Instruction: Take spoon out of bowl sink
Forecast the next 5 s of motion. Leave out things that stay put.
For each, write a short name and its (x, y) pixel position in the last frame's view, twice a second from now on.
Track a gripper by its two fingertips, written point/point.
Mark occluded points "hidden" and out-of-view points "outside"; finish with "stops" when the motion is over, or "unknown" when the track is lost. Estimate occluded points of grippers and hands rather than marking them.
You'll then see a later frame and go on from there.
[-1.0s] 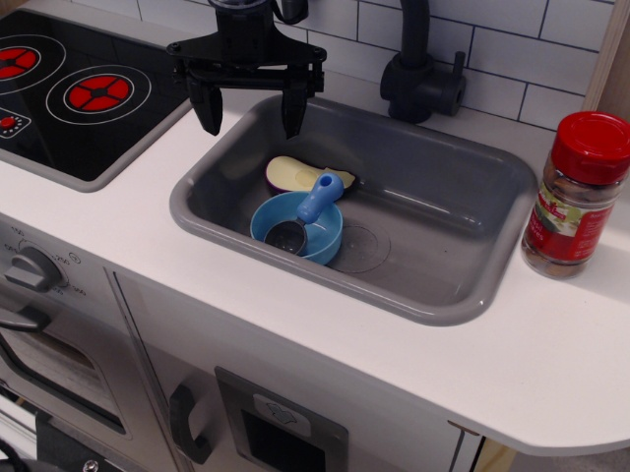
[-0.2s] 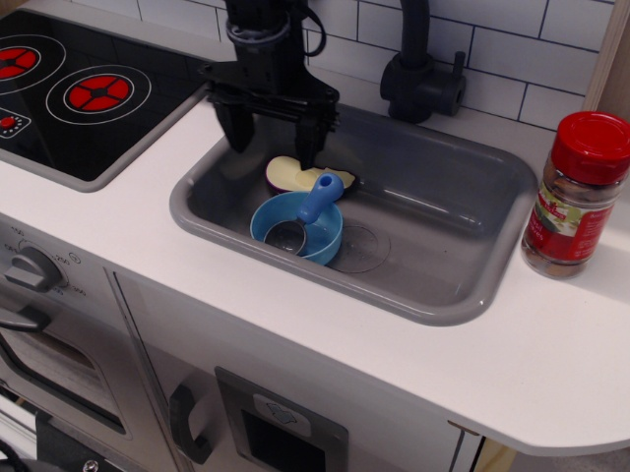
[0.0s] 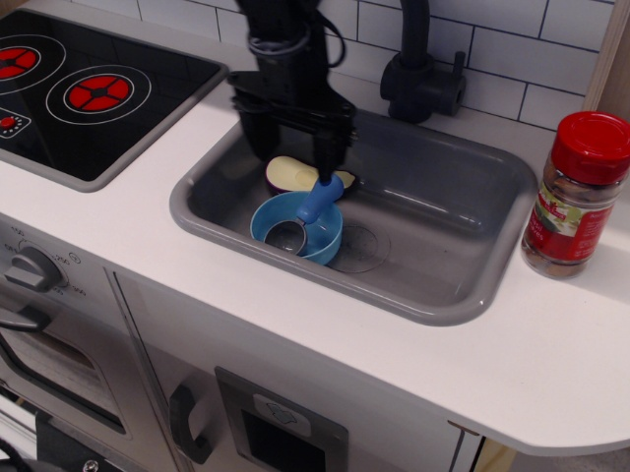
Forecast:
blue-handled gray spoon: (304, 216) (304, 216) (304, 216) (306, 217) (309, 219) (286, 184) (308, 164) (368, 210) (393, 260) (396, 266) (400, 272)
black robot gripper: (264, 160)/(326, 181) (290, 171)/(349, 198) (303, 187)/(358, 217) (307, 194)/(355, 220) (316, 201)/(348, 217) (291, 161)/(326, 176) (305, 139)/(348, 149) (358, 184)/(402, 188) (379, 244)/(419, 246) (373, 238)/(431, 239) (367, 232)/(443, 233)

